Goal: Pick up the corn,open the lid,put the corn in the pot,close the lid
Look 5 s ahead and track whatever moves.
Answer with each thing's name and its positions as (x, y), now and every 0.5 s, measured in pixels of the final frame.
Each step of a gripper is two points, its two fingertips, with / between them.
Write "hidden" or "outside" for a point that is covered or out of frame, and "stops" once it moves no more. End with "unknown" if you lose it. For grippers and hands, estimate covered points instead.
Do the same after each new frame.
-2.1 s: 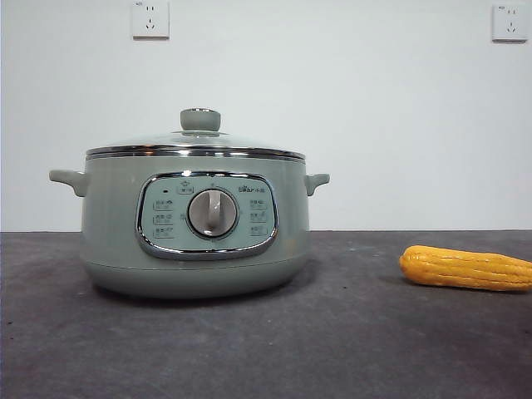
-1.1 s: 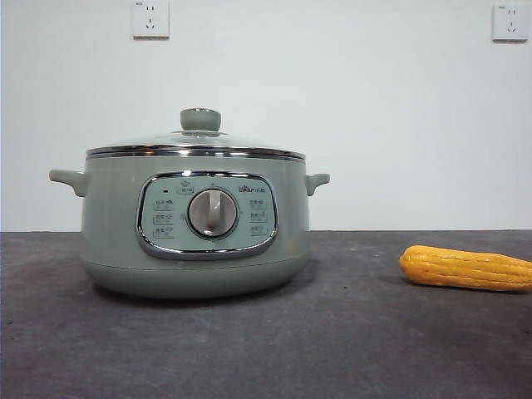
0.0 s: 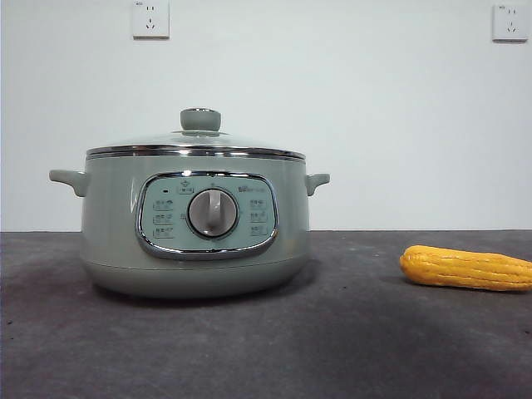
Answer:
yellow corn cob: (468, 268) (468, 268) (468, 268) (468, 268) (468, 268) (468, 268) (463, 237) (456, 151) (487, 2) hidden hidden
left gripper: outside (42, 71)/(46, 64) (62, 50)/(66, 42) (71, 77)/(76, 69) (70, 81)/(76, 73) (70, 81)/(76, 73) (71, 65)/(77, 57) (76, 21)/(81, 13) (118, 62)/(149, 43) (164, 108)/(218, 92) (177, 131)/(228, 126)
right gripper: outside outside outside (457, 211)/(508, 210) (443, 260)/(483, 243) (438, 284)/(477, 266) (445, 251)/(468, 239) (431, 163)/(467, 150) outside outside outside

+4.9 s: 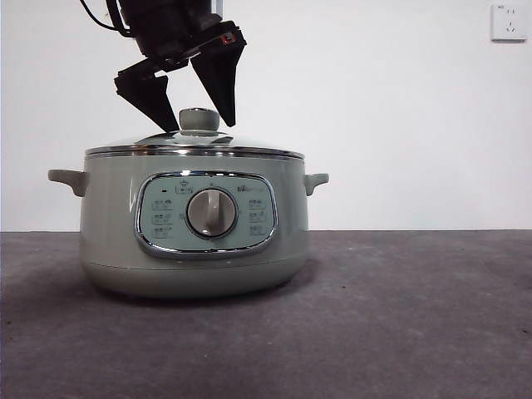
yellow corn cob: hidden hidden hidden (301, 53) (244, 86) hidden hidden hidden hidden hidden hidden
glass pot lid with green knob: (196, 140) (196, 140) (170, 114) (97, 43) (27, 24) (10, 30) (15, 29) (29, 28) (85, 63) (160, 112) (187, 135)
left gripper: (175, 131)/(231, 126) (185, 129)/(219, 129) (185, 129)/(219, 129) outside outside outside outside outside (106, 55)/(145, 60) (147, 87)/(187, 90) (175, 120)/(214, 122)
right gripper: outside outside outside (279, 53)/(327, 52) (206, 117)/(246, 121) (163, 185)/(207, 190) (158, 198)/(208, 204) outside outside outside outside

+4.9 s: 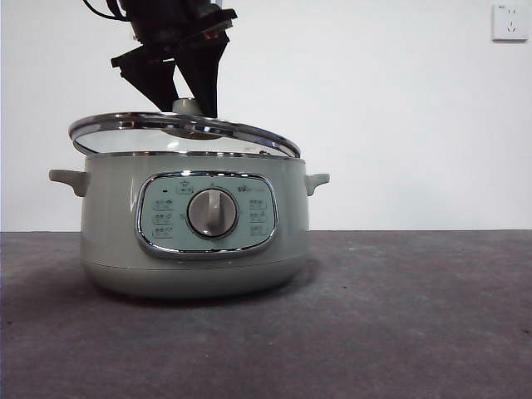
glass pot lid with green knob: (185, 134) (196, 140) stops
left gripper: (173, 117)/(212, 120) (185, 129)/(220, 130) (183, 130)/(224, 130) outside outside outside outside outside outside outside outside

